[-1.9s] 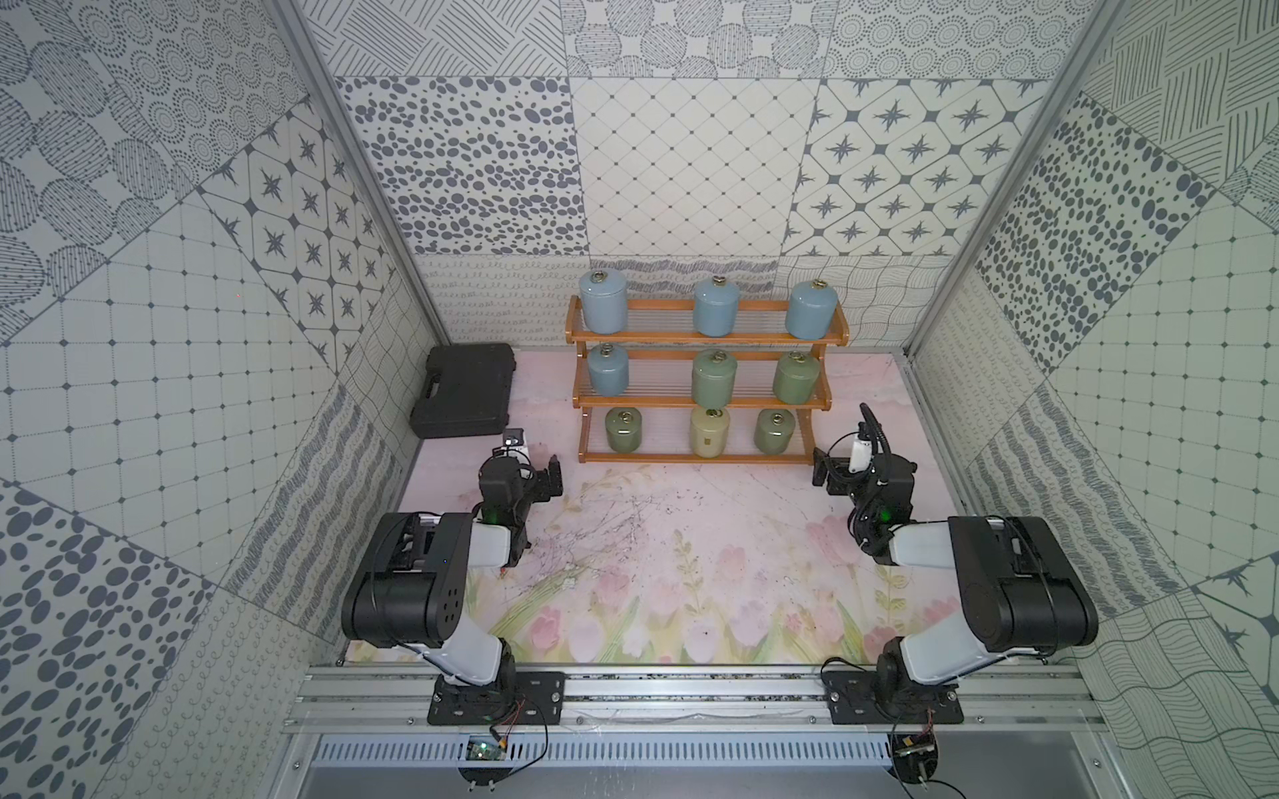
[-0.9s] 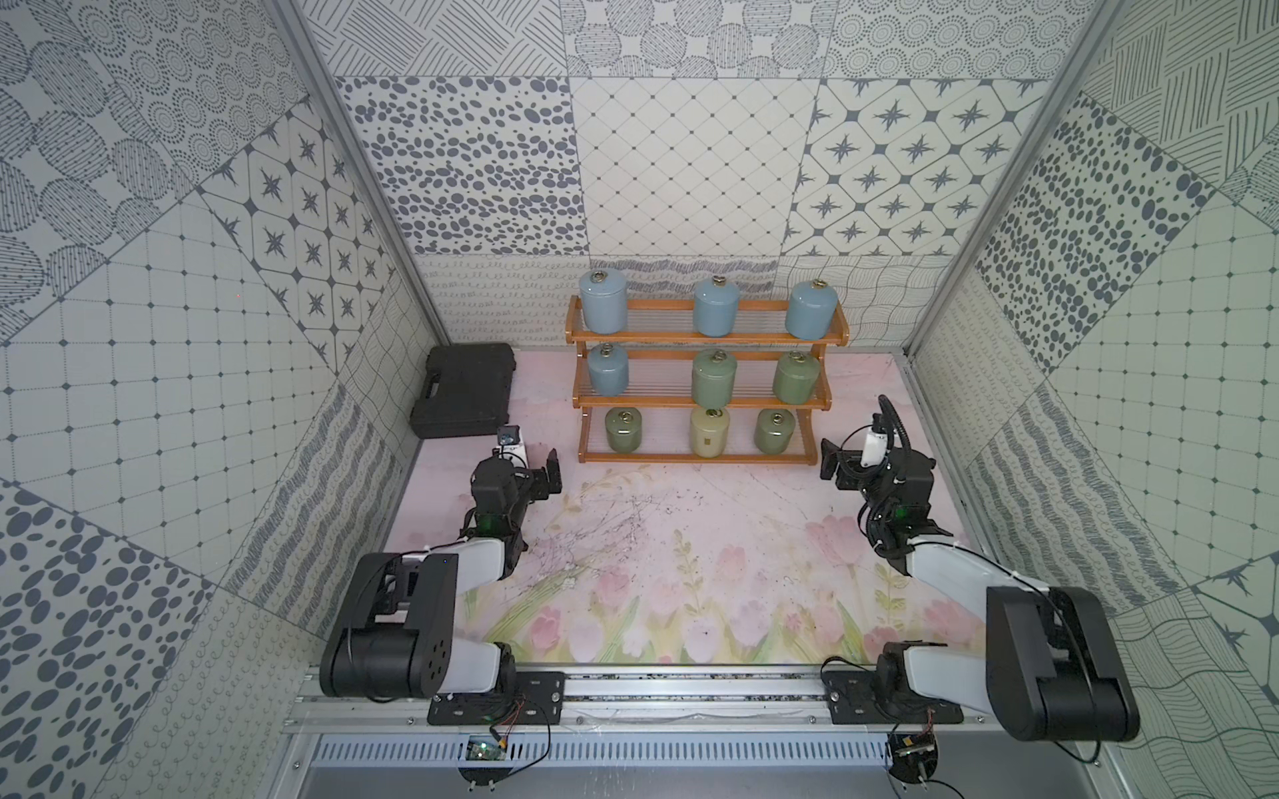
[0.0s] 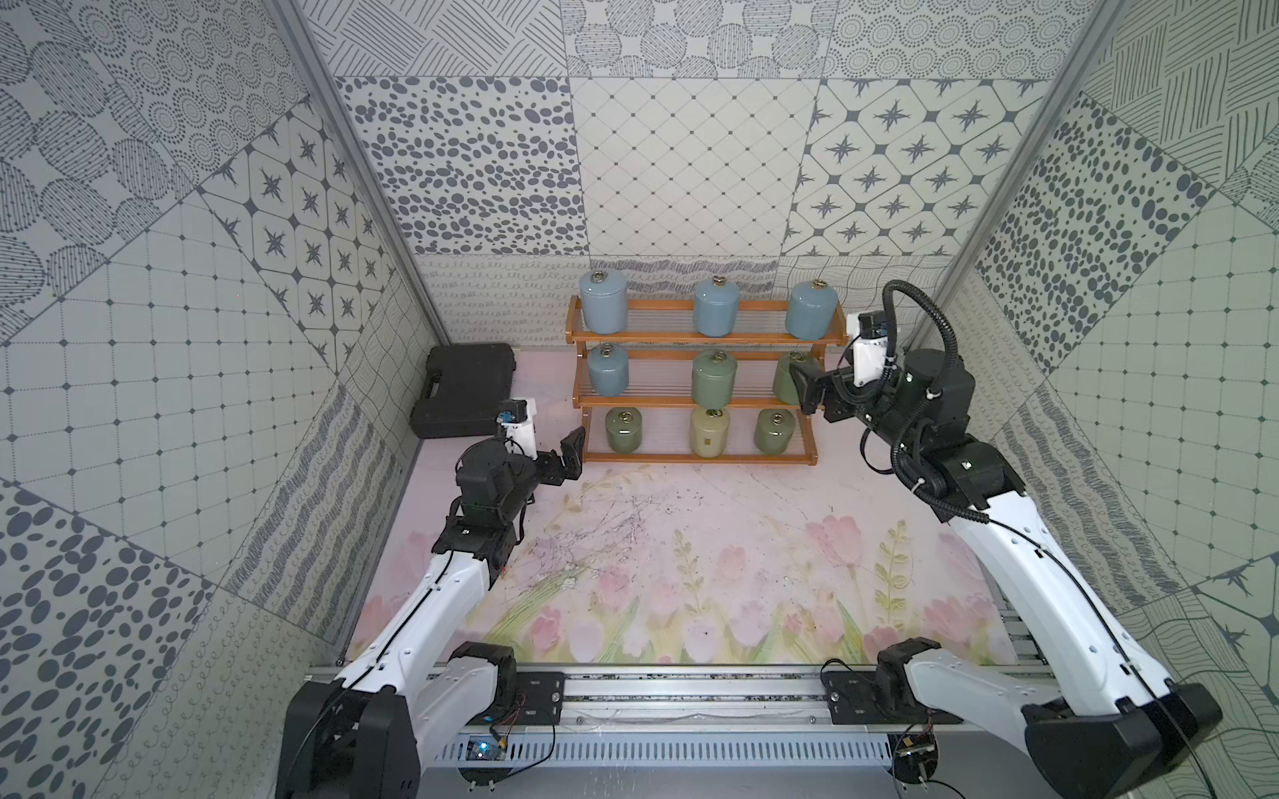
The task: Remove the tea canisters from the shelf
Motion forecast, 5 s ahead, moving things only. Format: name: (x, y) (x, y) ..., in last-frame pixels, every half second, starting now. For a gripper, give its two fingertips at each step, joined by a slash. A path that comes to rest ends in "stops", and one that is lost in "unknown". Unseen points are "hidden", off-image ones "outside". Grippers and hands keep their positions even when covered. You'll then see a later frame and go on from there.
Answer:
blue tea canister: (715, 306) (715, 306) (715, 306) (715, 306) (715, 306) (715, 306) (714, 306) (709, 314) (702, 348) (705, 404) (695, 475)
robot's left gripper: (535, 426)/(582, 431) (552, 433)/(597, 439) (561, 435)/(604, 443) (561, 436)/(605, 444) (565, 442)/(608, 449) stops
robot's right gripper: (793, 366)/(847, 353) (729, 311)/(780, 297) (702, 286)/(751, 278) (690, 287)/(739, 279) (687, 294)/(735, 286) (686, 296)/(731, 288) (686, 297)/(724, 288) (682, 304)/(718, 293) (679, 341)/(713, 325) (686, 400)/(717, 378) (669, 488)/(697, 459)

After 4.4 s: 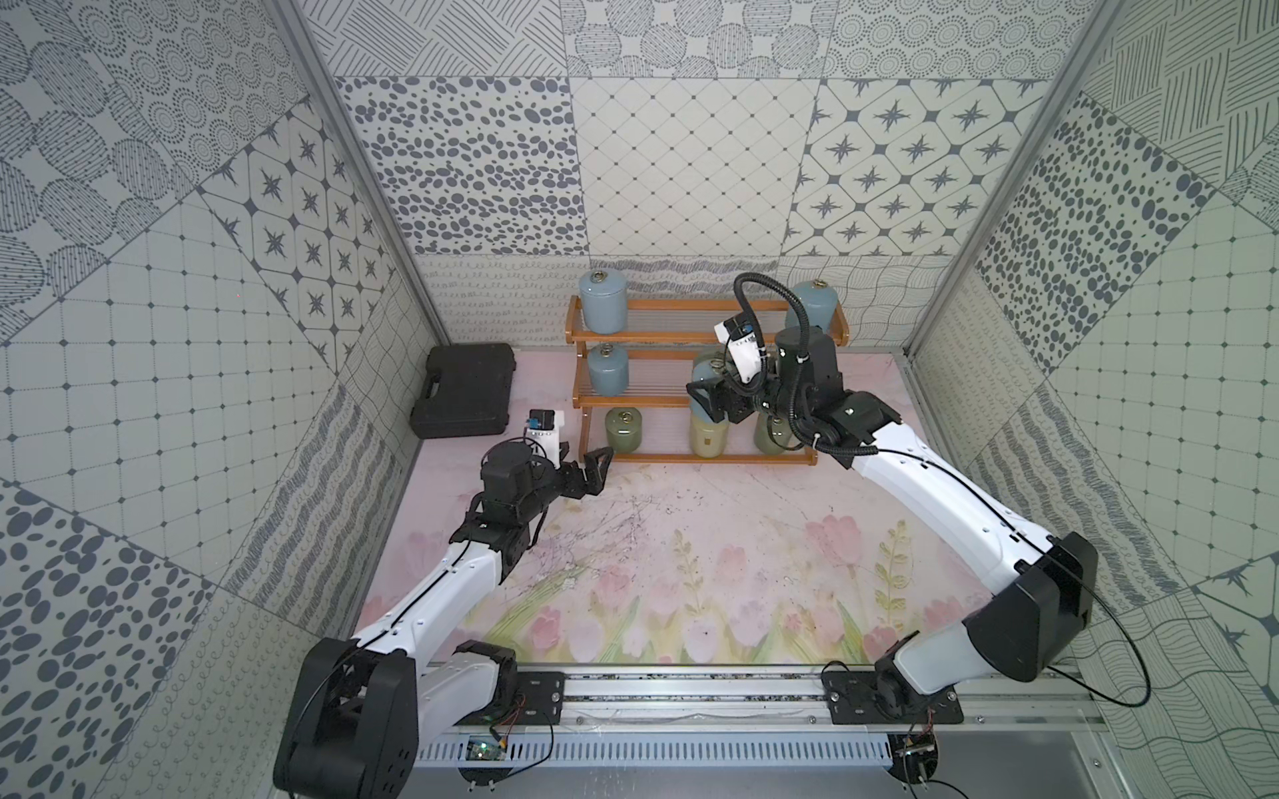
blue tea canister: (707, 390) (697, 463) (684, 523) (674, 561) (674, 585) (678, 596) stops
robot's left gripper: (570, 445)/(611, 451) (571, 447)/(613, 453) (573, 455)/(614, 461) (581, 463)/(622, 468) (590, 466)/(632, 473) (594, 471)/(637, 478) (590, 468)/(634, 474) (587, 468)/(632, 475) (585, 469)/(630, 475) (577, 438)/(626, 449) (582, 368)/(633, 385)
robot's right gripper: (687, 388)/(718, 368) (674, 466)/(703, 438) (667, 537)/(692, 505) (652, 571)/(675, 533) (654, 602)/(675, 561) (661, 611)/(681, 569) (660, 615)/(680, 572) (661, 615)/(683, 571) (661, 614)/(686, 566) (656, 589)/(687, 536) (657, 506)/(695, 467)

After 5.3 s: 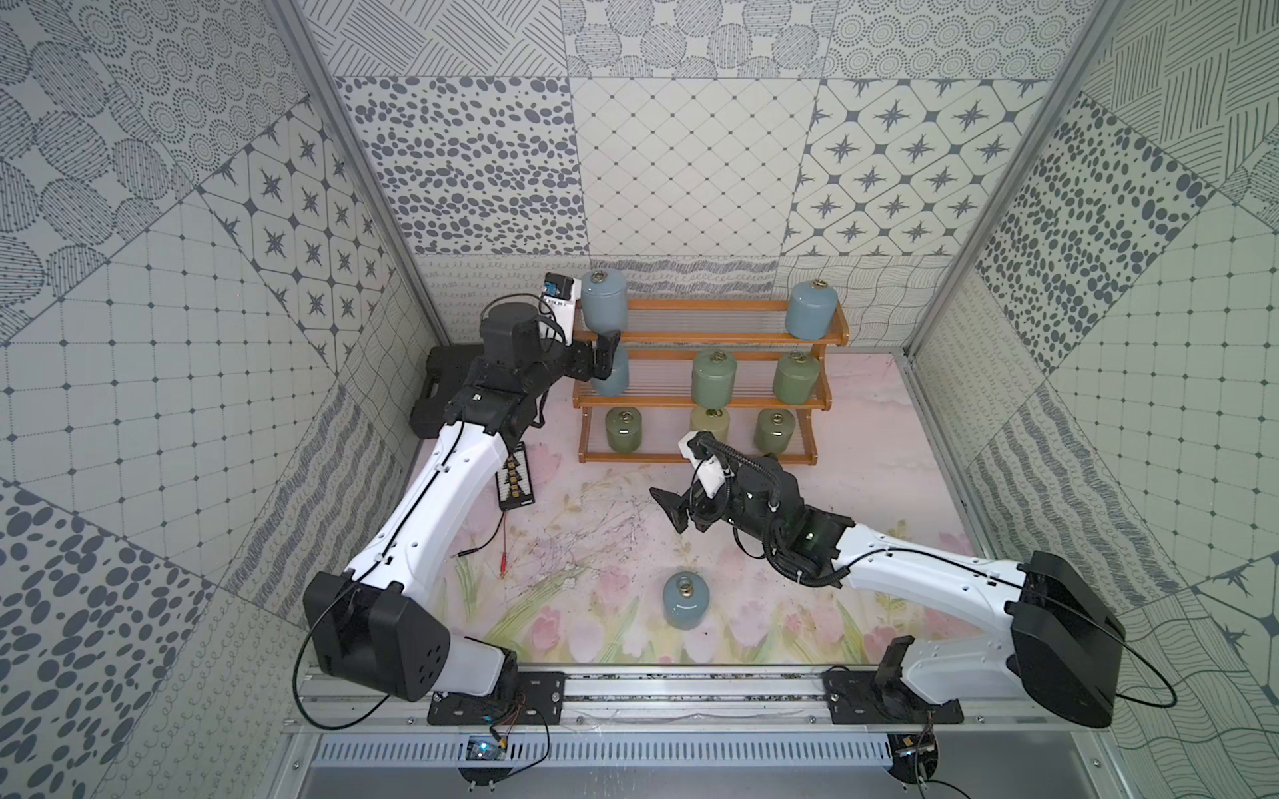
robot's left gripper: (568, 321)/(619, 335) (574, 280)/(621, 294) (582, 275)/(626, 289) (590, 276)/(630, 289) (600, 276)/(633, 288) (601, 278)/(634, 289) (603, 286)/(636, 297) (610, 290)/(643, 304) stops

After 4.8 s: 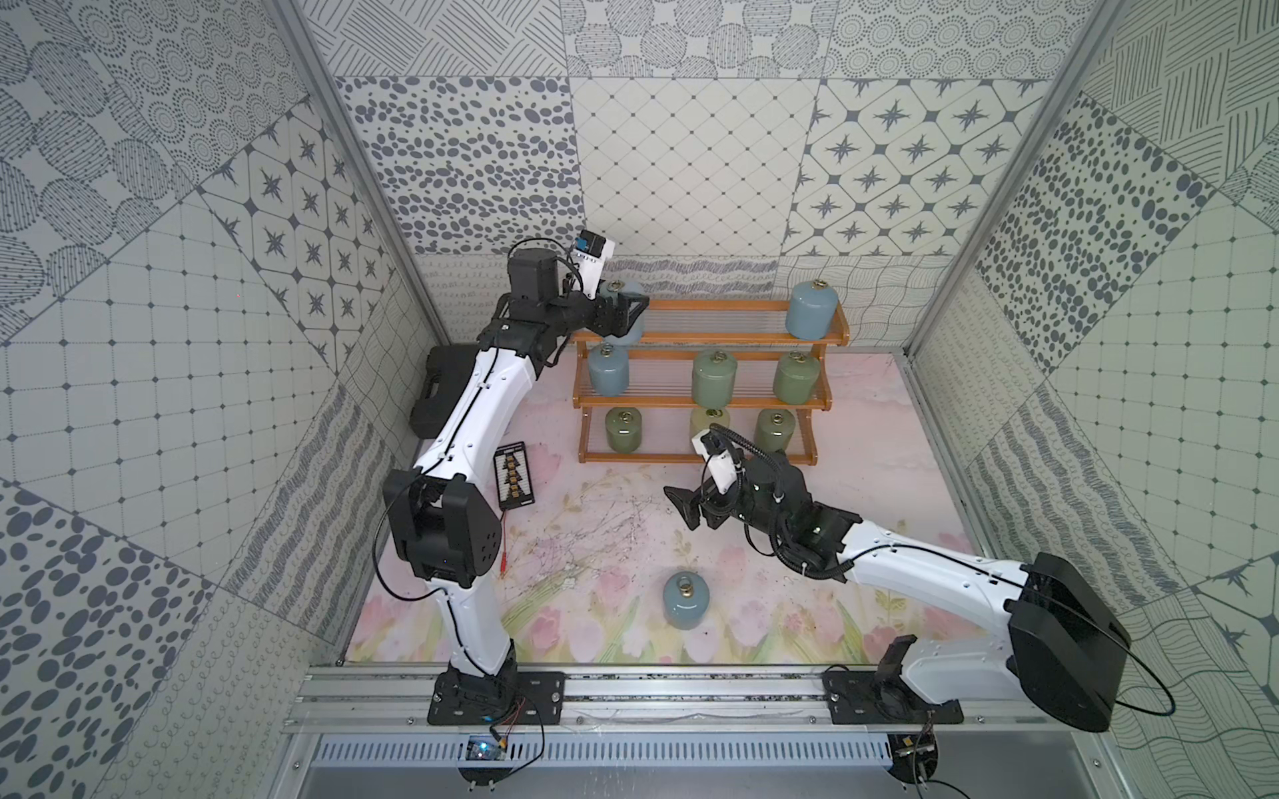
blue tea canister: (621, 314) (624, 312) (624, 317) (622, 368) (618, 438) (619, 493) (626, 533) (632, 555) stops
robot's left gripper: (616, 288)/(650, 304) (617, 297)/(651, 312) (618, 300)/(650, 316) (618, 352)/(651, 368) (609, 433)/(644, 449) (605, 477)/(642, 496) (614, 528)/(650, 551) (616, 536)/(653, 557) (617, 538)/(656, 556) (614, 544)/(653, 559) (611, 547)/(650, 561)
robot's right gripper: (665, 490)/(703, 458) (665, 490)/(703, 458) (666, 490)/(704, 458) (689, 462)/(730, 436) (709, 439)/(751, 416) (724, 410)/(769, 390) (741, 429)/(787, 407) (743, 438)/(790, 416) stops

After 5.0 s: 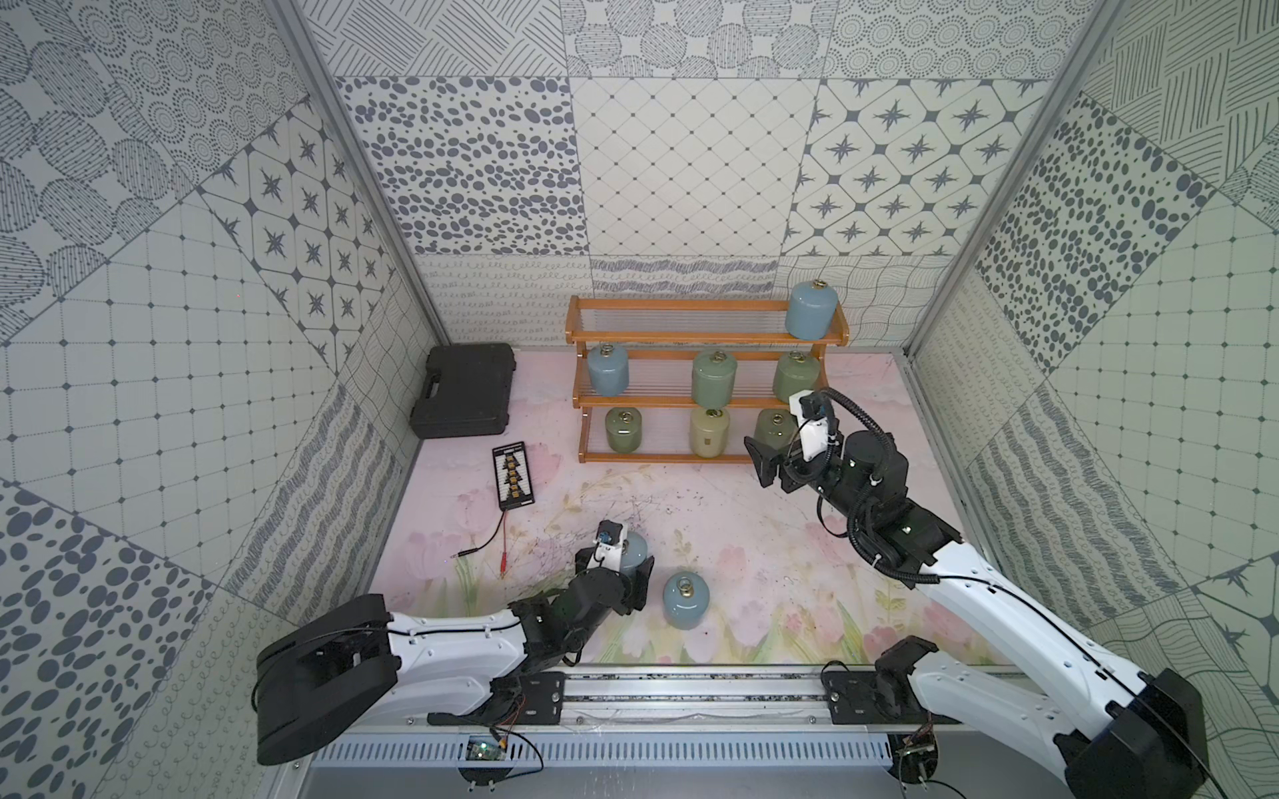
blue tea canister: (626, 561) (624, 563) (624, 565) (624, 568) (624, 569) (624, 570) (624, 572) (624, 575) (624, 581) stops
robot's right gripper: (745, 440)/(792, 417) (746, 443)/(793, 421) (746, 444)/(793, 422) (747, 444)/(794, 421) (747, 443)/(794, 421) (747, 444)/(794, 421) (743, 446)/(789, 424) (737, 455)/(780, 430) (734, 459)/(776, 432) (735, 461)/(776, 434) (757, 417)/(804, 396)

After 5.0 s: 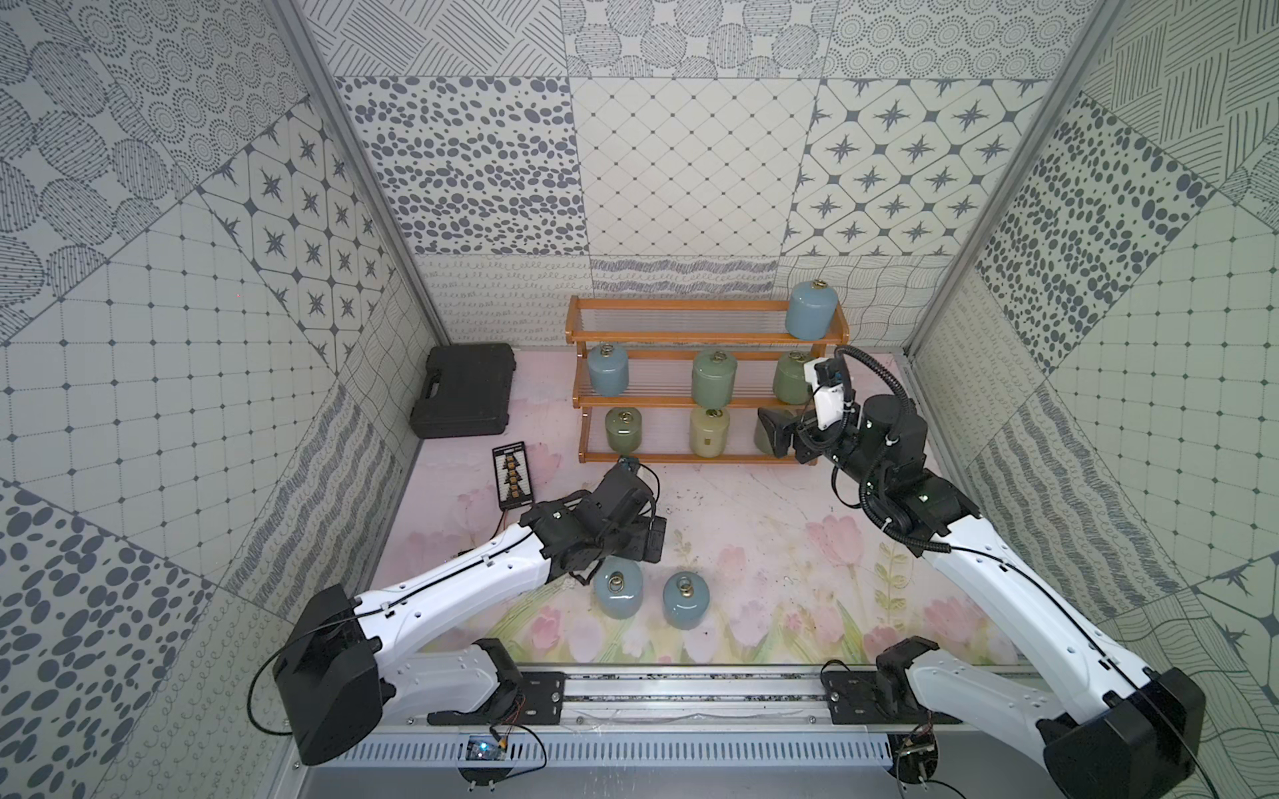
blue tea canister: (809, 310) (809, 310) (810, 310) (811, 310) (813, 310) (813, 318) (813, 337) (803, 376) (772, 460) (756, 527) (752, 563)
robot's left gripper: (610, 522)/(661, 533) (623, 481)/(670, 492) (635, 478)/(679, 491) (638, 488)/(681, 499) (641, 493)/(683, 502) (643, 497)/(684, 505) (644, 494)/(685, 502) (647, 486)/(688, 495) (645, 479)/(687, 488) (631, 490)/(674, 498) (621, 505)/(665, 510)
robot's right gripper: (760, 410)/(808, 390) (801, 336)/(854, 327) (803, 300)/(854, 292) (792, 296)/(841, 289) (785, 300)/(831, 293) (785, 297)/(822, 291) (789, 312)/(826, 304) (773, 372)/(810, 360) (738, 461)/(774, 444) (727, 529)/(761, 508) (724, 565)/(757, 541)

